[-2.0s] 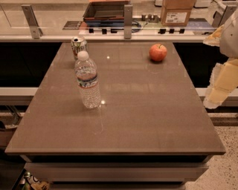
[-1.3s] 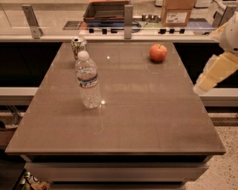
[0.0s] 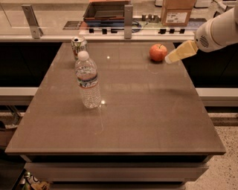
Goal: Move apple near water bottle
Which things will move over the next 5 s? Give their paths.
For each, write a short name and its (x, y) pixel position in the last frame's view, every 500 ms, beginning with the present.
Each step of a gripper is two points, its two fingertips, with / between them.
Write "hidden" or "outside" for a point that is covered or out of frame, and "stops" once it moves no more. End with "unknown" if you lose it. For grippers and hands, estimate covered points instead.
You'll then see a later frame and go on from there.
robot gripper: (167, 60)/(198, 33) (166, 57)/(196, 32) (163, 52)/(193, 30) (160, 51)/(189, 32) (155, 51)/(185, 35) (152, 52)/(181, 37) (149, 54)/(178, 40) (150, 57)/(175, 43) (149, 57)/(169, 45) (150, 56)/(161, 47) (150, 55)/(158, 47)

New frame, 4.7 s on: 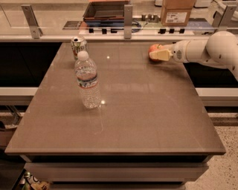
red apple: (157, 53) (156, 52) (156, 52) (156, 49) (159, 43) (160, 41) (159, 45) (158, 51) (158, 59) (156, 68) (149, 75)
robot gripper: (151, 55)/(159, 47) (150, 55)/(157, 47) (149, 55)/(157, 47) (150, 52)/(158, 44) (153, 46)/(161, 37) (154, 44)/(163, 35) (153, 48)/(162, 38) (152, 55)/(162, 44) (152, 63)/(162, 50) (150, 73)/(160, 58) (143, 82)/(152, 65)

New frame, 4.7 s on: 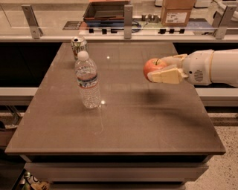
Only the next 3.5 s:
red apple: (156, 71) (145, 78) (135, 85) (125, 91) (122, 95) (121, 96) stops
robot gripper: (149, 76)/(159, 61) (139, 85)/(148, 68) (129, 93)/(138, 75) (119, 99)/(129, 80) (115, 103)/(126, 84) (114, 104)/(125, 86) (113, 104)/(124, 86) (111, 112)/(129, 82)

